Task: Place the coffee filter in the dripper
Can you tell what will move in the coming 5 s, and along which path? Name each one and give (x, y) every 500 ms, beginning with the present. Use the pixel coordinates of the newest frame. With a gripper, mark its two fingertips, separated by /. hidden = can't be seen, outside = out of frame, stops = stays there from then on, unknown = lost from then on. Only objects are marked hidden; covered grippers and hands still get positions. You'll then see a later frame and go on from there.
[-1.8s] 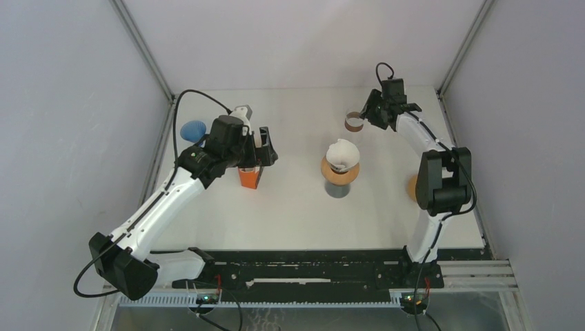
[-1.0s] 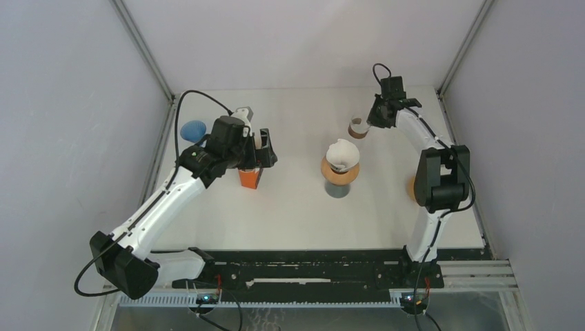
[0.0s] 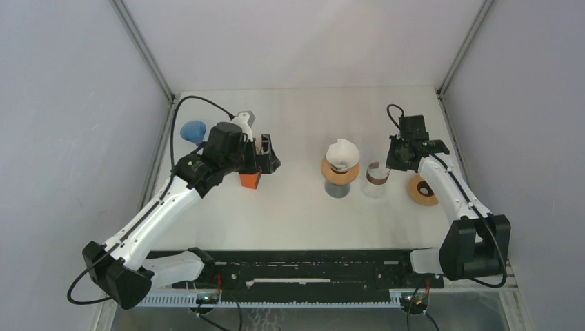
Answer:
grey carafe with white dripper: (340, 168) (340, 168) (340, 168) (340, 168) (340, 168) (340, 168) (331, 159) (322, 149) stops
robot's left gripper: (254, 162)/(279, 163) (257, 169)/(282, 170) (257, 170)/(281, 170) (250, 170)/(275, 170) (244, 173)/(269, 173) (241, 173)/(266, 172) (238, 173)/(263, 173) (233, 174)/(259, 173) stops
robot's right gripper: (389, 166)/(389, 166) (385, 167)/(391, 168) (379, 164)/(397, 166) (355, 192)/(373, 192) (339, 199)/(355, 197) (334, 192)/(350, 190) (325, 184)/(339, 182) (312, 168)/(326, 166) (310, 173)/(327, 170) (357, 163)/(375, 165) (379, 159)/(395, 165)

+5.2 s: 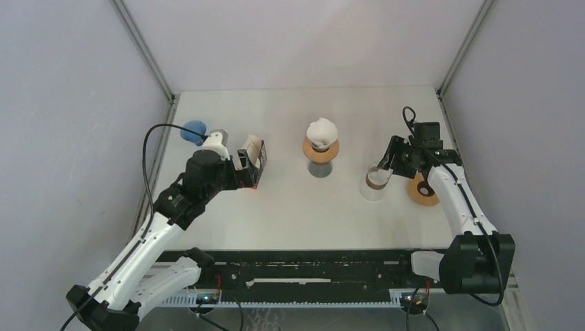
glass carafe with brown band: (376, 182) (362, 187) (346, 193) stops
wooden ring holder: (425, 189) hidden hidden (425, 189) (425, 189) (425, 189) (425, 188) (420, 180) (411, 166) (388, 161) (362, 170)
robot's left gripper: (232, 172)/(258, 170) (233, 171)/(258, 170) (235, 171)/(260, 170) (231, 171)/(256, 169) (223, 176)/(249, 175) (224, 175)/(250, 176) (226, 175)/(252, 176) (228, 176)/(254, 177) (234, 178)/(260, 179) (242, 173)/(267, 174) (258, 176)/(281, 176)
robot's right gripper: (379, 166)/(393, 171) (367, 179)/(376, 181) (349, 191)/(359, 191) (384, 169)/(400, 176) (420, 184)/(431, 200) (426, 192)/(430, 209) (426, 189)/(426, 196) (424, 187)/(424, 191) (411, 169)/(412, 173) (390, 162)/(391, 166) (363, 171)/(364, 174)

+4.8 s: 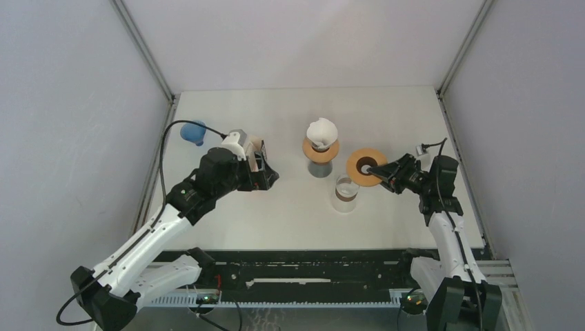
wooden ring holder: (367, 167) (352, 176) (347, 181) stops
robot's left gripper: (254, 175)/(277, 175) (263, 176)/(286, 175) (265, 177)/(288, 176) (266, 177)/(288, 176) (266, 177)/(288, 176) (265, 177)/(287, 176) (245, 167)/(270, 165) (214, 163)/(240, 154) (179, 165)/(197, 145) (181, 166)/(190, 148) (180, 148)/(185, 134)
robot's right gripper: (368, 169)/(369, 172) (353, 177)/(355, 180) (349, 183)/(351, 186) (351, 178)/(355, 184) (354, 178)/(361, 185) (362, 181)/(372, 188) (369, 179)/(385, 186) (373, 182)/(392, 185) (370, 187)/(391, 187) (376, 180)/(399, 183) (381, 177)/(404, 182)

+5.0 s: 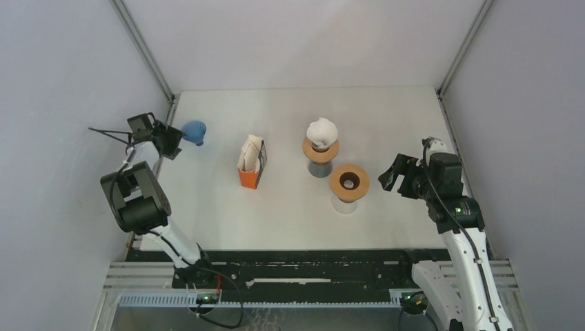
blue cone dripper: (193, 133) (193, 133) (193, 135) (202, 137) (224, 144) (261, 158) (298, 162) (331, 167) (344, 170) (349, 172) (350, 174)
robot's left gripper: (180, 148)/(186, 135) (185, 146)/(188, 140) (188, 144)/(188, 144) (195, 144)/(195, 144) (213, 148)/(213, 148) (252, 164)/(252, 164) (286, 162)/(286, 162) (322, 167)/(322, 167) (334, 171)/(334, 171) (338, 170)/(338, 170) (340, 172)/(340, 172)
robot's right gripper: (381, 177)/(404, 182) (384, 174)/(406, 181) (382, 174)/(404, 181) (377, 179)/(397, 184) (368, 185)/(388, 186) (365, 188)/(384, 188) (364, 188)/(382, 188) (364, 187)/(381, 187) (365, 186)/(381, 187) (365, 183)/(380, 185) (366, 173)/(377, 176)

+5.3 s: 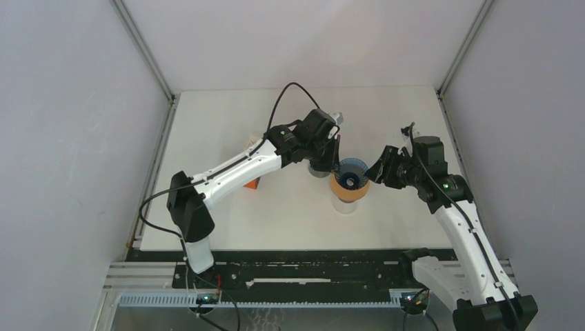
robot's right gripper: (365, 174)/(375, 176) (363, 174)/(370, 176) (362, 178)/(366, 179) (364, 178)/(364, 178) (363, 179)/(363, 179) (363, 178)/(363, 178) (363, 179)/(363, 179) (359, 179)/(359, 179) (355, 178)/(355, 178) stops

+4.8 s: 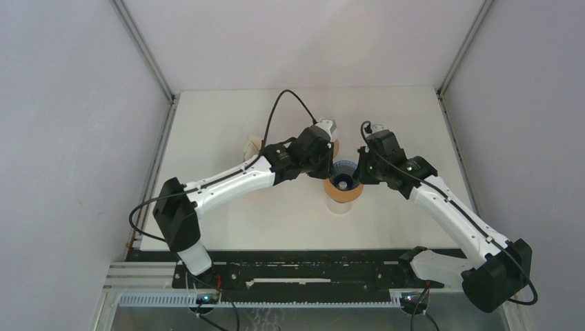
blue cone dripper: (345, 176) (342, 176) (340, 178) (338, 181) stops
robot's left gripper: (333, 176)/(333, 176) (332, 174)/(332, 174) (327, 177)/(331, 178) (320, 179)/(329, 181) (316, 177)/(328, 179) (324, 183)/(326, 183) (324, 183)/(326, 183) (324, 182)/(325, 182) (313, 182)/(323, 184) (288, 164)/(306, 165) (248, 155)/(262, 154)
robot's right gripper: (355, 177)/(355, 177) (353, 176)/(353, 176) (350, 178)/(351, 178) (349, 182)/(357, 182) (347, 180)/(357, 179) (350, 184)/(352, 183) (349, 184)/(350, 184) (350, 183)/(351, 183) (351, 181)/(359, 181) (353, 175)/(369, 174) (362, 173)/(380, 171)

